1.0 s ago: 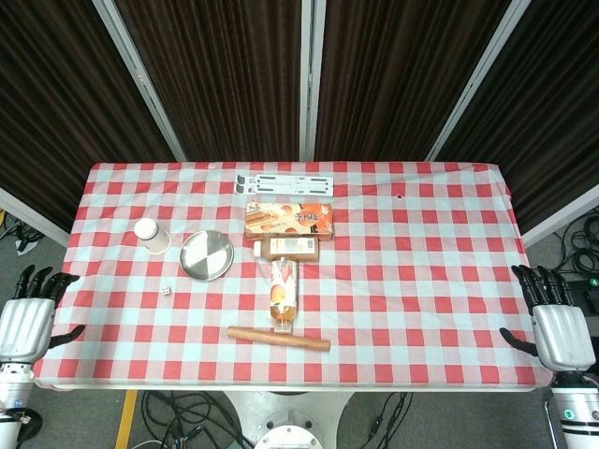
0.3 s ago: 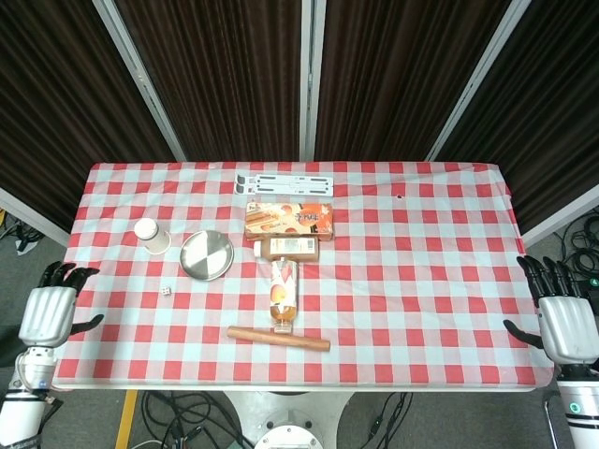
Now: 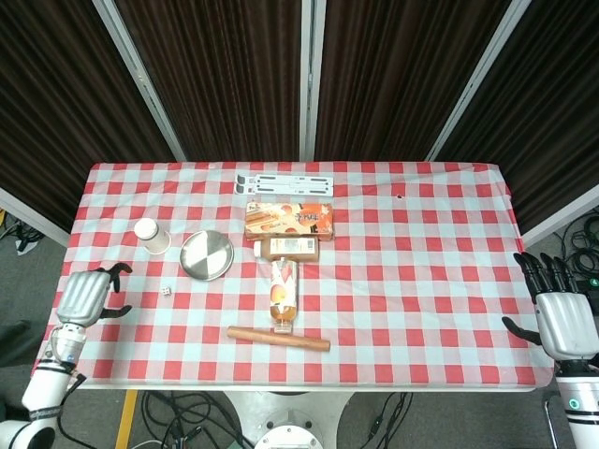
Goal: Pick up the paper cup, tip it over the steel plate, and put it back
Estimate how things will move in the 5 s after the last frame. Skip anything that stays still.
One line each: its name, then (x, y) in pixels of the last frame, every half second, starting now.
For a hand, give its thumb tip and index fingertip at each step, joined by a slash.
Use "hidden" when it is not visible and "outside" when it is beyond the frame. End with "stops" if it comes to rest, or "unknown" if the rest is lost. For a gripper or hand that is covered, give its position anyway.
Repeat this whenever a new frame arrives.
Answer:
white paper cup: (152, 236) (152, 236) (152, 236) (152, 236) (152, 236) (152, 236) (152, 236) (152, 236) (155, 239) (186, 244) (205, 252)
small white die: (166, 291) (166, 291) (166, 291) (170, 287) (197, 267) (211, 267) (212, 267) (212, 267) (212, 267) (212, 267) hidden
left robot hand: (131, 307)/(131, 271) (166, 301)/(167, 277) (168, 299)/(167, 284) (172, 293)/(171, 282) (198, 273)/(198, 261) (188, 268)/(188, 237) (155, 258)/(146, 225) (158, 248)/(146, 215) (162, 243)/(152, 221) (192, 249)/(185, 226) (212, 261)/(209, 237)
right robot hand: (503, 318)/(515, 254) (504, 318)/(516, 254) (504, 319)/(516, 254) (505, 319)/(517, 255) (512, 323)/(527, 259) stops

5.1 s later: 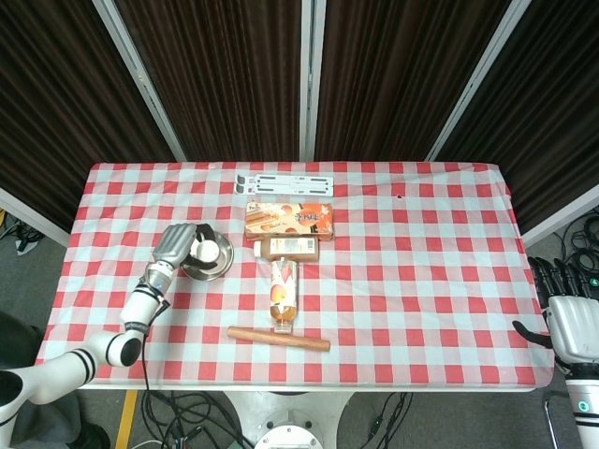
white paper cup: (210, 254) (200, 248) (209, 255) (206, 254) (198, 248) (197, 248) (195, 248) (194, 247) (205, 255) (185, 244) (150, 236)
left robot hand: (216, 265)/(214, 240) (207, 254)/(203, 231) (216, 265)/(214, 241) (213, 261)/(210, 237) (203, 253)/(200, 231) (203, 254)/(199, 231) (201, 254)/(197, 231) (200, 253)/(196, 230) (212, 264)/(210, 240) (191, 250)/(186, 227) (156, 240)/(146, 214)

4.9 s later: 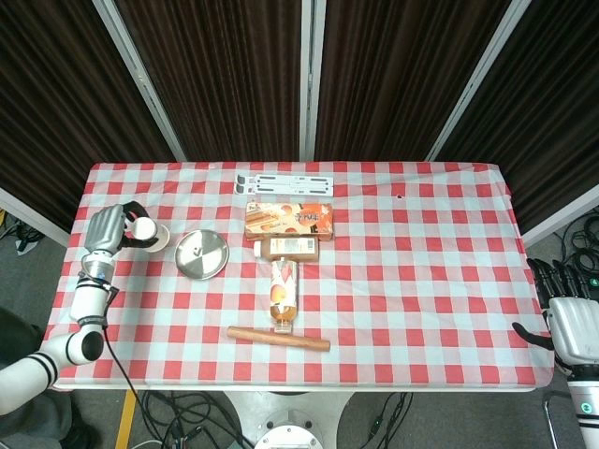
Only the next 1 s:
left robot hand: (157, 239)/(148, 217) (153, 241)/(140, 202) (108, 268)/(94, 219)

